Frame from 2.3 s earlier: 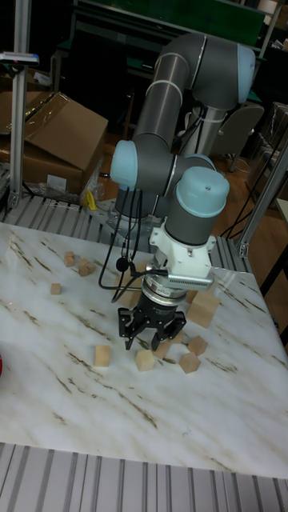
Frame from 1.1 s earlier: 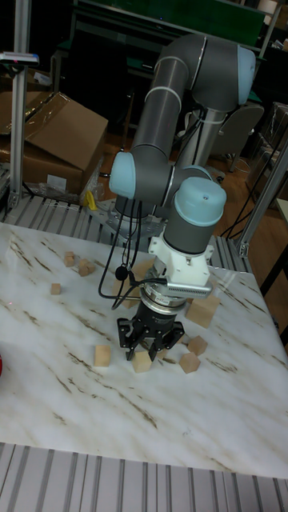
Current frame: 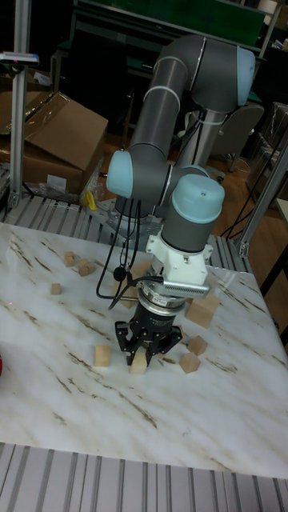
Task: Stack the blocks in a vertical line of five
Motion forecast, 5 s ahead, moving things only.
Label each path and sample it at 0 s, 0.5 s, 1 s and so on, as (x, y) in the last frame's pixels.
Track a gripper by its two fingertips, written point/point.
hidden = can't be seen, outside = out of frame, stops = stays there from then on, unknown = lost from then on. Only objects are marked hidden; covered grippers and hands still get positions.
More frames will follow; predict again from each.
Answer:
pale wooden cube: (139, 363) (134, 357) (127, 350) (114, 343) (109, 343) (106, 345) stops
black two-finger gripper: (129, 365)/(147, 366) (125, 359)/(143, 360) (118, 351)/(136, 352) (104, 345)/(124, 346) (99, 345)/(119, 346) (96, 347)/(116, 347) stops

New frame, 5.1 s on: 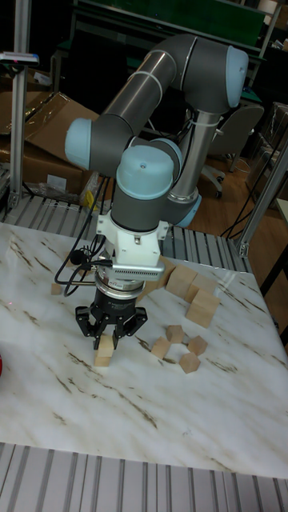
black two-finger gripper: (96, 349)/(115, 349) (95, 349)/(115, 349) (95, 349)/(114, 349) (95, 349)/(114, 349) (94, 348)/(114, 348) (95, 349)/(114, 348) (95, 349)/(114, 348) (95, 349)/(114, 348) (95, 349)/(114, 348) (90, 349)/(117, 346) (91, 348)/(122, 345)

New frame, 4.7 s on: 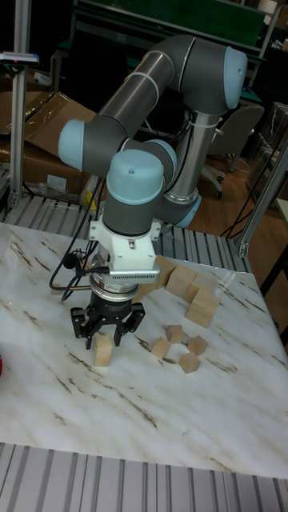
black two-finger gripper: (88, 349)/(117, 346) (93, 348)/(123, 345) (94, 348)/(123, 345) (95, 349)/(124, 345) (95, 349)/(122, 346) (91, 350)/(119, 347) (88, 351)/(115, 349) (88, 349)/(115, 346) (88, 347)/(115, 344) (95, 343)/(122, 340) (112, 338)/(139, 336)

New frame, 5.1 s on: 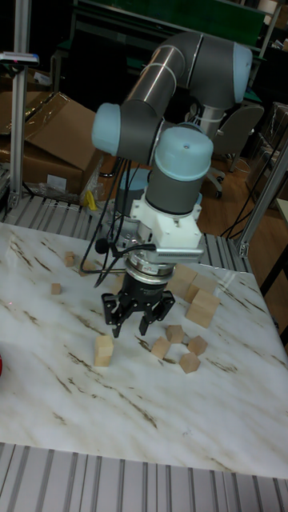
light brown wooden cube: (161, 348) (161, 348) (161, 348) (161, 348) (160, 349) (159, 350) (158, 352) (156, 353) (154, 354) (150, 353) (143, 347)
black two-finger gripper: (116, 337)/(143, 335) (128, 336)/(154, 334) (141, 335)/(165, 332) (146, 339)/(169, 336) (146, 344)/(168, 340) (145, 348)/(167, 343) (144, 353)/(165, 346) (145, 357)/(163, 350) (145, 359)/(161, 352) (142, 358)/(158, 351) (134, 351)/(151, 345)

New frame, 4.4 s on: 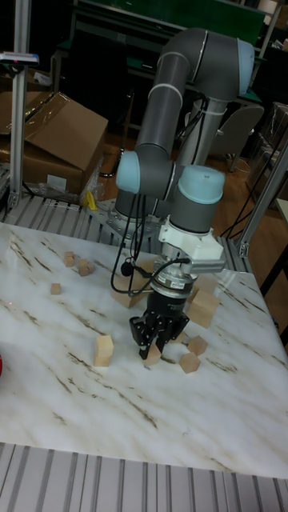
light brown wooden cube: (152, 355) (144, 348) (136, 342) (124, 336) (114, 331) (113, 334) (110, 335) (110, 335) (109, 335) stops
black two-finger gripper: (144, 359)/(159, 352) (136, 353)/(152, 346) (127, 346)/(144, 341) (114, 340)/(133, 337) (103, 335)/(123, 335) (103, 337)/(123, 338) (100, 338)/(120, 339) (99, 338)/(119, 339) stops

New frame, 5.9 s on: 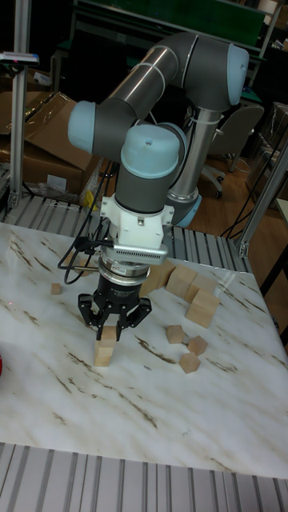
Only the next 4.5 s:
black two-finger gripper: (98, 340)/(118, 341) (97, 340)/(117, 341) (97, 340)/(117, 341) (97, 340)/(117, 341) (96, 340)/(118, 340) (95, 339)/(118, 338) (95, 338)/(119, 337) (96, 335)/(120, 334) (102, 326)/(126, 326) (109, 318)/(133, 317)

